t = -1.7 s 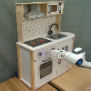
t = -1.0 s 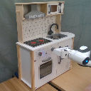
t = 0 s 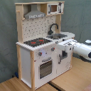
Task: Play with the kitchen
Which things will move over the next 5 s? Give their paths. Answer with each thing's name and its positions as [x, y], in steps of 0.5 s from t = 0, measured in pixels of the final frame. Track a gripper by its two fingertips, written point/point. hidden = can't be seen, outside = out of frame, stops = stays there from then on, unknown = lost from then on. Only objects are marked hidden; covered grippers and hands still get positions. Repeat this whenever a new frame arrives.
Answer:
gripper: [57, 42]/[62, 40] [58, 35]/[64, 34] [58, 31]/[64, 30] [58, 28]/[63, 27] [57, 25]/[63, 24] [57, 23]/[63, 22] [56, 20]/[62, 19] [55, 17]/[60, 16] [54, 15]/[59, 14] [52, 13]/[58, 13] [52, 12]/[57, 11]

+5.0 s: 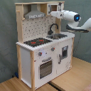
white toy microwave door: [55, 9] [55, 9] [55, 9] [55, 9] [55, 9] [55, 9] [55, 9] [55, 9] [56, 9] [57, 9] [57, 9]
gripper: [52, 12]/[57, 11] [51, 11]/[56, 11] [49, 11]/[54, 11] [52, 11]/[52, 11] [51, 11]/[51, 11] [48, 11]/[53, 10] [47, 11]/[52, 10] [50, 10]/[50, 10] [52, 10]/[52, 10] [54, 10]/[54, 10] [56, 11]/[56, 11]

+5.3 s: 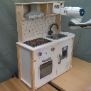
gripper: [56, 10]/[56, 10] [54, 8]/[59, 8] [56, 2]/[61, 2] outside/[61, 1] outside outside/[62, 1] outside/[61, 2] outside/[60, 4] outside/[59, 5] outside/[58, 6] outside/[57, 6]

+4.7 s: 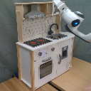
gripper: outside/[58, 6] outside/[56, 7] outside/[55, 7] outside/[54, 7] outside/[53, 7] outside/[52, 8] [50, 1]/[49, 9] [48, 1]/[47, 9] [47, 1]/[45, 9] [46, 3]/[46, 7] [46, 5]/[46, 5]

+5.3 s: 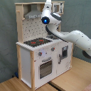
white toy microwave door: [57, 9] [57, 9] [57, 9] [59, 9] [60, 9] [62, 9] [64, 9] stops
gripper: [48, 6]/[48, 6] [49, 8]/[49, 8] [52, 8]/[52, 8] [56, 8]/[56, 8] [59, 10]/[59, 10] [62, 10]/[62, 10] [63, 11]/[63, 11] [60, 10]/[60, 10] [57, 10]/[57, 10] [56, 7]/[56, 12] [55, 5]/[54, 14]

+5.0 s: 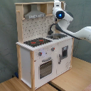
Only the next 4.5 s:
gripper: [55, 5]/[54, 14] [52, 7]/[53, 16] [50, 10]/[52, 18] [48, 15]/[51, 22] [47, 20]/[51, 26] [49, 24]/[53, 30] [51, 29]/[56, 34] [51, 34]/[56, 38] [49, 40]/[54, 42] [47, 47]/[53, 48]

